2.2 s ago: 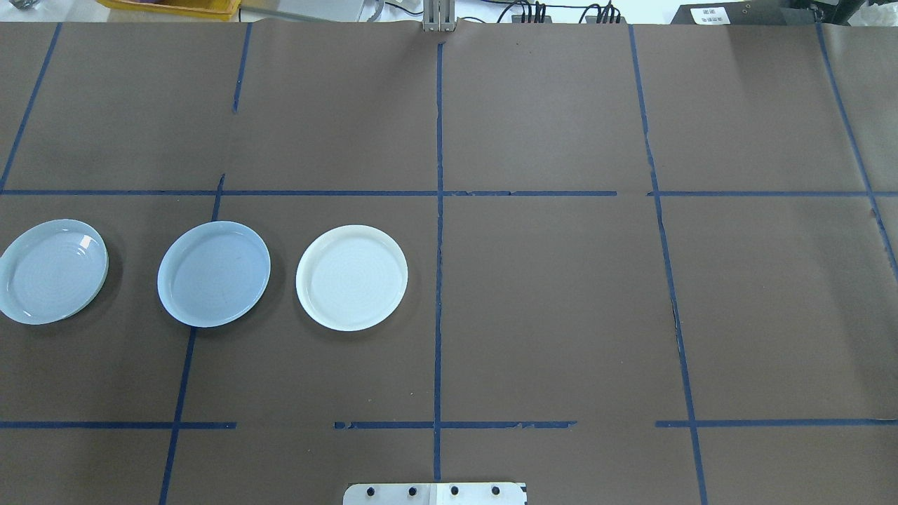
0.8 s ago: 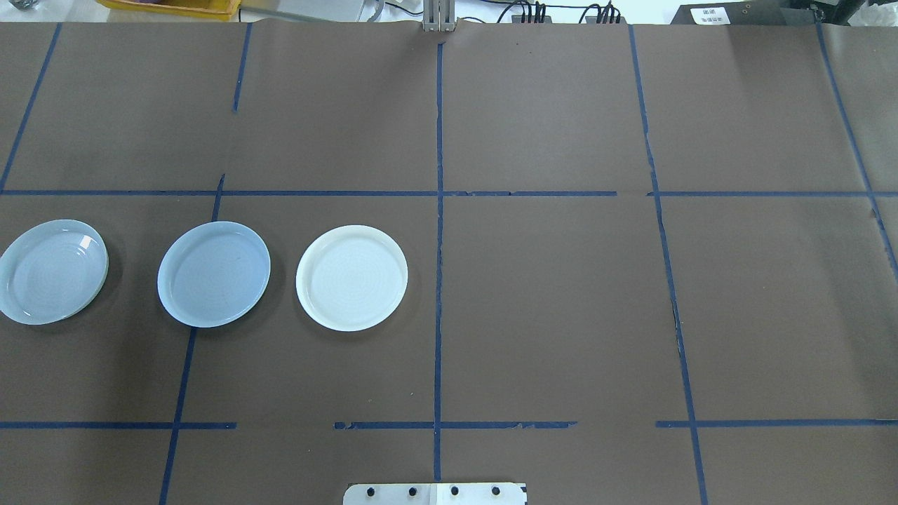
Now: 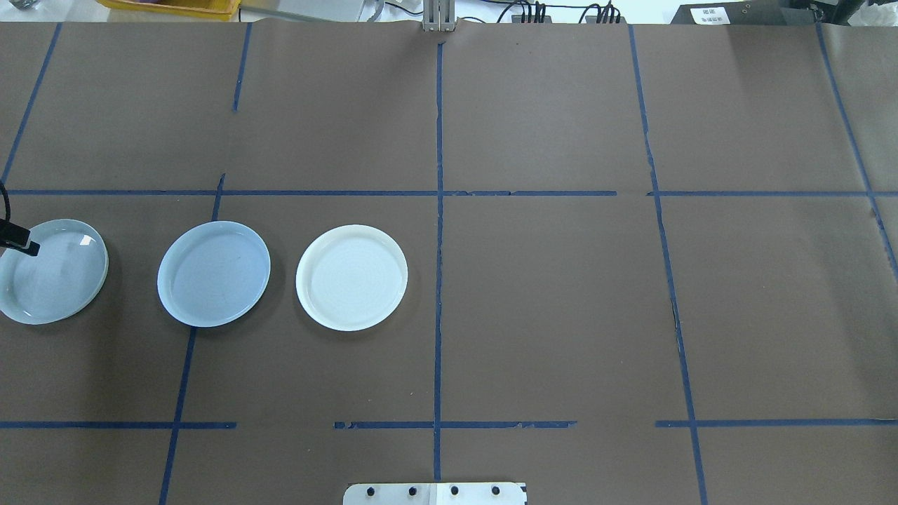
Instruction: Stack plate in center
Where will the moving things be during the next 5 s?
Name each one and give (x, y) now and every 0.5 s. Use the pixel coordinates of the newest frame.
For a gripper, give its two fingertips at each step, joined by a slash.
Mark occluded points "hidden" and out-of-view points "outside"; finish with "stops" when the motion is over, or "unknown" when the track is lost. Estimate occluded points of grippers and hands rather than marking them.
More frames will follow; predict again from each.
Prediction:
light blue plate: (52, 271) (52, 271) (51, 271) (52, 270) (65, 271) (68, 276) (73, 256) (122, 241) (188, 255) (210, 266) (213, 271)
black gripper: (38, 250)/(0, 261) (40, 259)/(0, 270) (33, 265)/(0, 276) (25, 267)/(2, 276) (21, 271)/(8, 275) (22, 274)/(9, 278) (24, 256)/(12, 261) (71, 244)/(60, 249) (137, 260)/(126, 265) (160, 268)/(137, 274) (163, 268)/(124, 277)

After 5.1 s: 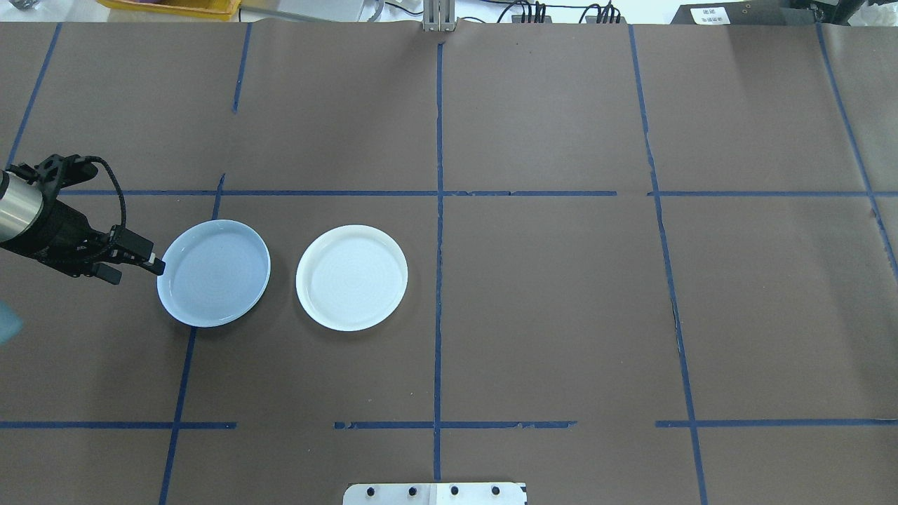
white plate: (352, 278) (352, 278) (352, 278) (352, 278) (352, 278) (352, 278) (354, 278) (356, 277) (339, 262) (307, 245) (254, 243)
black gripper: (164, 268)/(121, 278) (212, 253)/(162, 263) (277, 261)/(226, 271) (314, 278)/(268, 288) (323, 284)/(286, 293) (324, 285)/(293, 293) (317, 287)/(302, 292) (309, 282)/(301, 286) (287, 265)/(280, 270) (252, 246)/(244, 252) (201, 241)/(193, 247)

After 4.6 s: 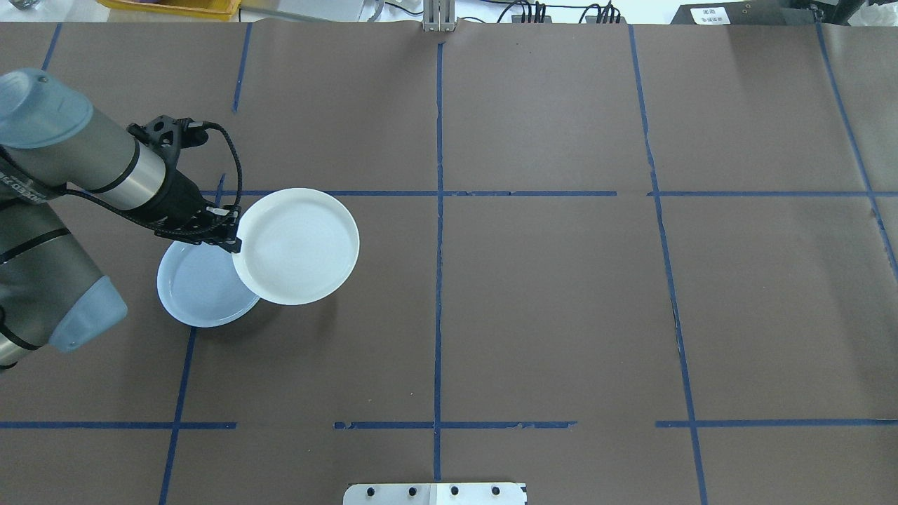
white plate: (295, 245) (248, 243) (213, 247) (202, 260) (207, 269) stops
black gripper: (240, 245)/(232, 251) (195, 240)/(186, 246) (161, 241)/(153, 247) (151, 252)/(141, 257) (153, 250)/(125, 253) (131, 210)/(90, 208) (62, 165)/(17, 159) outside outside outside outside

